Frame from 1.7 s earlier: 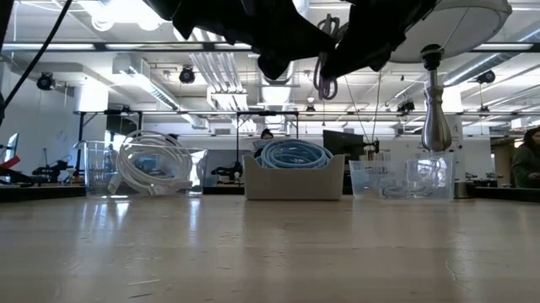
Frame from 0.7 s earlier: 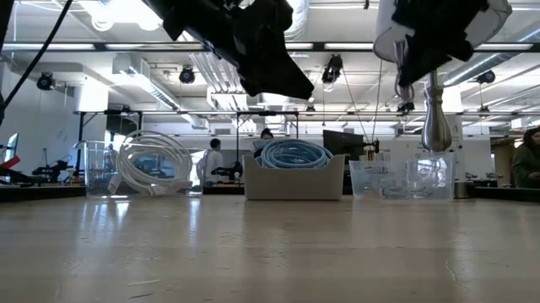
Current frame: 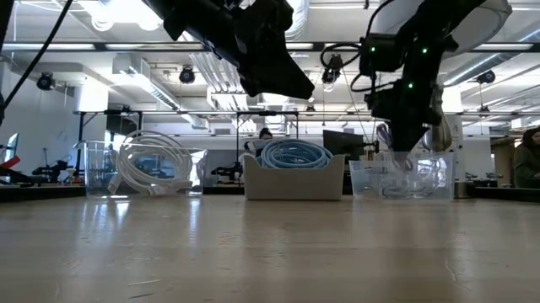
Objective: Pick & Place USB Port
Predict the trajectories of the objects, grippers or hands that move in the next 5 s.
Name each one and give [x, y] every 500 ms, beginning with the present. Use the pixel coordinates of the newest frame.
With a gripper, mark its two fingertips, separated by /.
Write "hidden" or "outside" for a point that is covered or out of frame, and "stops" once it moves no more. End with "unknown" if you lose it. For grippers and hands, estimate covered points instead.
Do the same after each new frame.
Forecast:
coiled gray USB cable: [395, 147] [392, 166] [391, 180] stops
robot's left gripper: [308, 95]/[310, 90] [308, 95]/[310, 90] [308, 95]/[310, 90] [295, 60]/[297, 52] [232, 22]/[232, 14] [190, 42]/[190, 36] [172, 66]/[172, 61] [159, 69]/[158, 64] [150, 84]/[149, 80] [142, 91]/[139, 88] [142, 96]/[140, 94]
robot's right gripper: [398, 160]/[399, 160] [405, 183]/[406, 183] [395, 176]/[399, 175] [396, 145]/[401, 148] [388, 35]/[384, 45] [393, 40]/[388, 50] [398, 57]/[393, 66] [411, 56]/[405, 64] [419, 57]/[412, 65] [419, 78]/[414, 83] [420, 100]/[416, 103]

